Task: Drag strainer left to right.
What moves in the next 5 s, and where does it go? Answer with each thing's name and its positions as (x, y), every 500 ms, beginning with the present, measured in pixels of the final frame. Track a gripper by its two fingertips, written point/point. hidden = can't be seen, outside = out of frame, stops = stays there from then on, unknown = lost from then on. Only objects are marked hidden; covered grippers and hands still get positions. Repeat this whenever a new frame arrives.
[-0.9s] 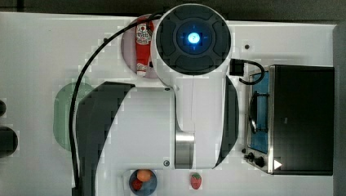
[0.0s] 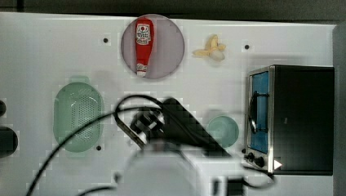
green oval strainer: (79, 116) (79, 116) (79, 116) (79, 116) (79, 116) (85, 117) (94, 118) (114, 115) (141, 114) (162, 113) (181, 116)
gripper: (186, 152)/(155, 119) (114, 136)/(94, 111) (64, 146)/(52, 121) (80, 137)/(77, 114) (99, 130)/(99, 108) (102, 130)/(102, 109) (110, 129)/(111, 107) (132, 126)/(134, 104) (157, 124)/(158, 103) (178, 122)/(179, 100) (196, 126)/(197, 105)

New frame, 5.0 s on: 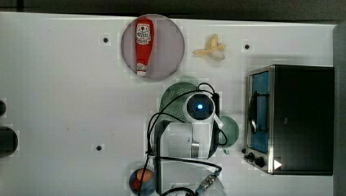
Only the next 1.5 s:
gripper: (196, 127)/(197, 106) (195, 126)/(186, 105) (203, 119)/(186, 95) (199, 143)/(175, 111)

